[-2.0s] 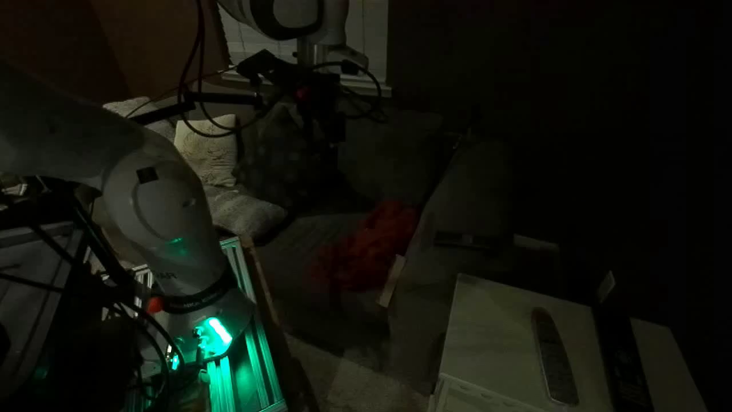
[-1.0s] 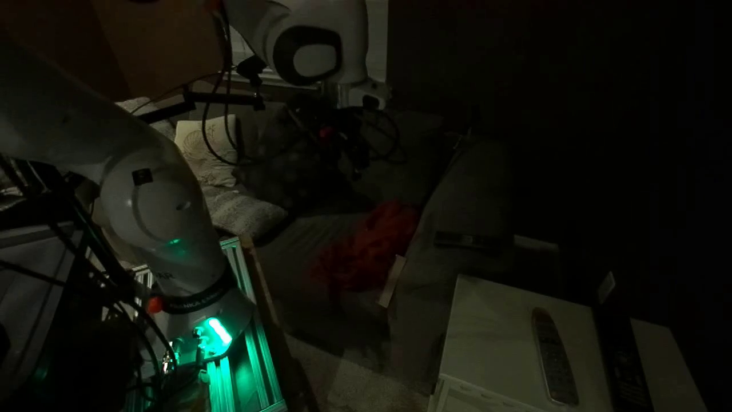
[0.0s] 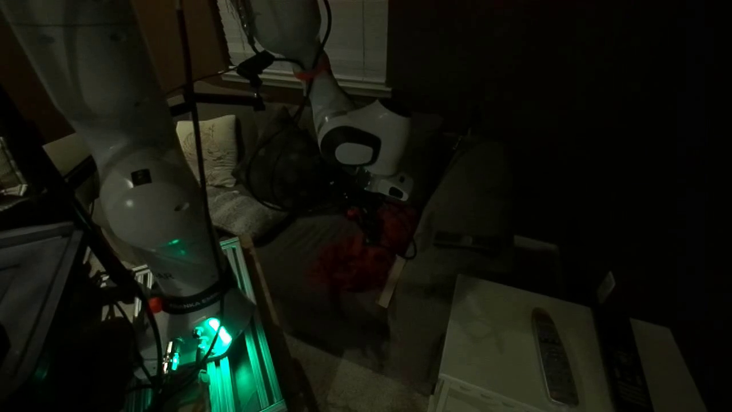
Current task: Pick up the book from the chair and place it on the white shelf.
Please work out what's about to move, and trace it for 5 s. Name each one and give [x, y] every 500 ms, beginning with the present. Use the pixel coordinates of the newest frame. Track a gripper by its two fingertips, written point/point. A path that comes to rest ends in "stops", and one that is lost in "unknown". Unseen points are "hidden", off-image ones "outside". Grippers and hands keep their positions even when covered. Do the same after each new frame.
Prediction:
gripper: [366, 244]/[352, 221] [370, 229]/[353, 207] [356, 236]/[334, 216] [361, 287]/[342, 265] [366, 298]/[350, 275] [385, 295]/[366, 275] [391, 301]/[373, 281] [390, 305]/[373, 286] [387, 301]/[377, 290] [383, 291]/[377, 285] [365, 273]/[359, 268]

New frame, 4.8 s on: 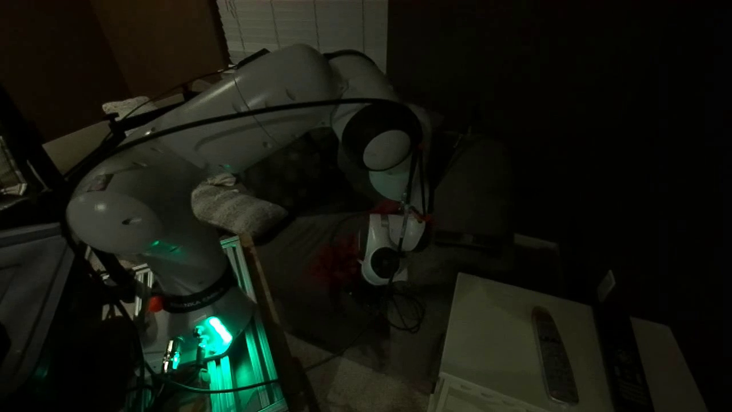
dark paperback book: hidden hidden hidden hidden [377, 239] [379, 234] [382, 229] [392, 226] [398, 225] [396, 230] [398, 239]
gripper: [371, 281]/[365, 275] [361, 261]/[355, 255] [377, 243]/[371, 237] [384, 242]/[378, 236] [376, 245]/[368, 242] [385, 233]/[376, 230] [390, 225]/[381, 222] [400, 217]/[391, 215] [399, 234]/[390, 234] [395, 237]/[384, 237] [401, 231]/[390, 231]

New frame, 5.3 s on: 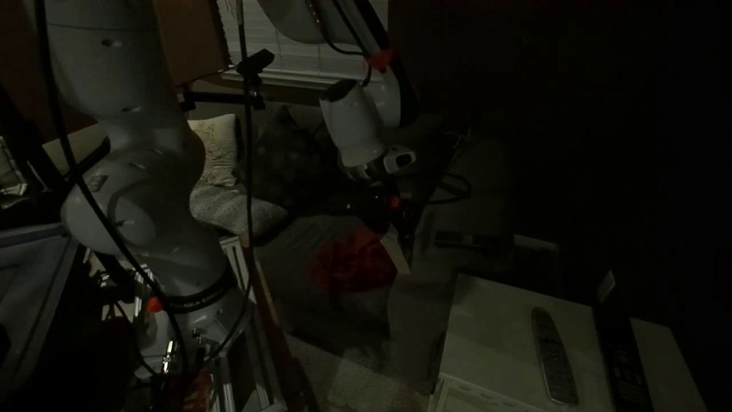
dark paperback book: [401, 245] [436, 243] [466, 244] [473, 265] [484, 285] [490, 301] [495, 314] [501, 320] stops
gripper: [407, 245]/[396, 245] [431, 262]/[418, 262] [476, 241]/[462, 242] [479, 267]/[465, 266] [494, 290]/[480, 289] [496, 304]/[483, 304] [497, 324]/[484, 324] [498, 331]/[481, 331] [494, 333]/[481, 332] [487, 321]/[454, 320] [453, 285]/[417, 279]

